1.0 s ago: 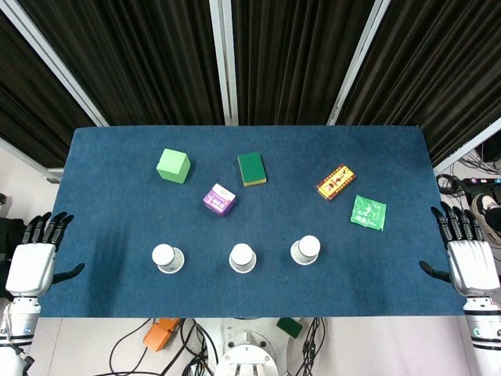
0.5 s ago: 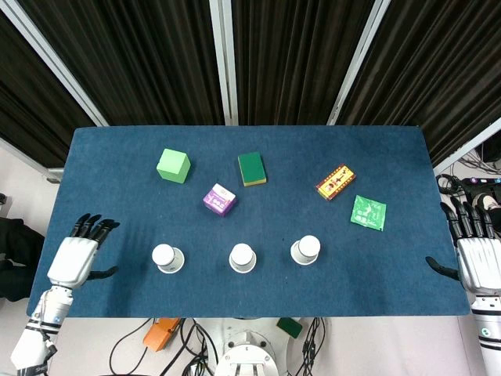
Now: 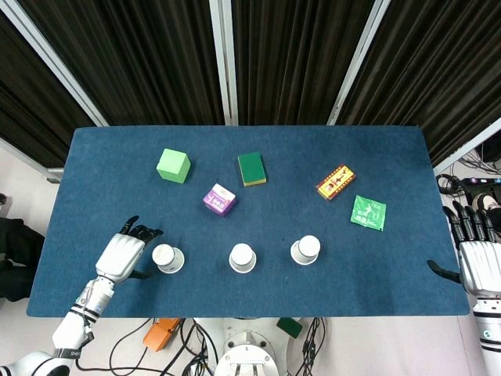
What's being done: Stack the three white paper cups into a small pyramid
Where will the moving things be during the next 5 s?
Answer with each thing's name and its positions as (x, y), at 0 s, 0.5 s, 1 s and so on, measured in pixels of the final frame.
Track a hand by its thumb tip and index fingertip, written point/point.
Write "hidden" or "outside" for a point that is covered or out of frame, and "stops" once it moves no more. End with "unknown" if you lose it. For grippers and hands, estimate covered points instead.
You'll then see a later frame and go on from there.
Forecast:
white paper cup: (168, 258) (180, 252) (199, 254) (210, 256) stops
white paper cup: (305, 250) (305, 250) (305, 250) (305, 250) (305, 250) (305, 250) (305, 250) (301, 247) (253, 250) (224, 252) (220, 252)
left robot hand: (150, 275)/(162, 233) (167, 266)/(177, 233) (187, 265)/(197, 235) (198, 267)/(209, 236) (192, 270)/(209, 228) (163, 255)/(170, 209) (146, 249)/(146, 203) (137, 249)/(134, 204) (125, 250)/(119, 204) (118, 251)/(109, 206) (117, 250)/(109, 205)
right robot hand: (428, 261)/(444, 207) (428, 261)/(443, 207) (430, 264)/(446, 210) (431, 265)/(448, 211) (416, 264)/(427, 210) (357, 266)/(346, 216) (320, 262)/(303, 228) (308, 257)/(294, 233) (263, 259)/(243, 236) (233, 260)/(211, 238) (229, 259)/(204, 237)

